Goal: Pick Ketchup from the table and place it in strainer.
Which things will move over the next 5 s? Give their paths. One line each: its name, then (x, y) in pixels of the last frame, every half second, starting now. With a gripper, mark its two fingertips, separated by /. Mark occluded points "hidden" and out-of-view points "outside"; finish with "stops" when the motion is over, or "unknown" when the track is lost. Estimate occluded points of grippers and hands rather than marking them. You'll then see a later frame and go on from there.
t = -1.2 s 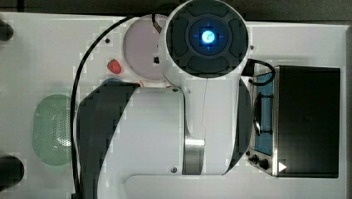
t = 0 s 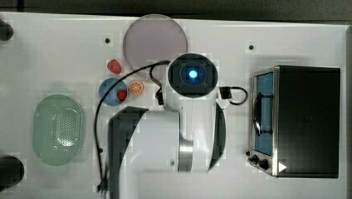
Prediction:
red ketchup bottle: hidden hidden (171, 104) (172, 104) (180, 103) (181, 102) (175, 102) (139, 104) (104, 106) (77, 113) (61, 118)
gripper: (194, 122)/(168, 104) (193, 116)/(167, 114) (192, 108)/(167, 111) (188, 120)/(166, 122) (185, 122)/(170, 124) (189, 117)/(172, 119) (190, 123)/(169, 125) (154, 120)/(131, 124) (108, 125)/(86, 128) (68, 134)/(47, 134) (62, 143)/(43, 141)

